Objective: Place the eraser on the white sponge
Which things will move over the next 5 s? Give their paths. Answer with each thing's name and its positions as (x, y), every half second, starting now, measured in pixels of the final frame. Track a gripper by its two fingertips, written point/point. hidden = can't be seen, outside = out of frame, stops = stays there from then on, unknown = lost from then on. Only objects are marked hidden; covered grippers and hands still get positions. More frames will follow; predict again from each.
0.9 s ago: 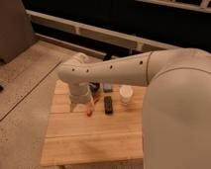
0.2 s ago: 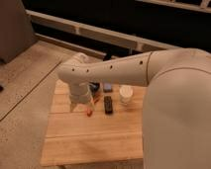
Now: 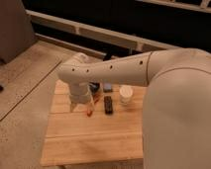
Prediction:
robot's right gripper: (73, 111)/(94, 109) (73, 111)/(94, 109) (73, 111)/(94, 109) (78, 104)/(98, 101) (85, 90)/(104, 86) (91, 85)/(108, 81) (93, 89)/(110, 83) (95, 101)/(111, 94) (98, 110)/(114, 105) (98, 108)/(114, 103) (99, 109)/(114, 104)

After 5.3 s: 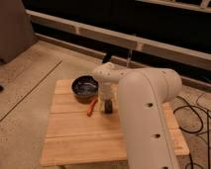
black rectangular eraser: (108, 105) (108, 105) (108, 101) (108, 93) (108, 85) (108, 84) (107, 81) (109, 80) (111, 82) (108, 84) (108, 84)
robot's right gripper: (100, 110)/(115, 105) (105, 108)/(111, 106) (107, 102)/(108, 102) (107, 93)/(108, 93) (108, 87)/(109, 87) (108, 87)/(109, 87) (104, 82)/(106, 82) (110, 82)/(111, 81) (110, 83)/(111, 83) (107, 85)/(111, 84) (103, 86)/(116, 83)

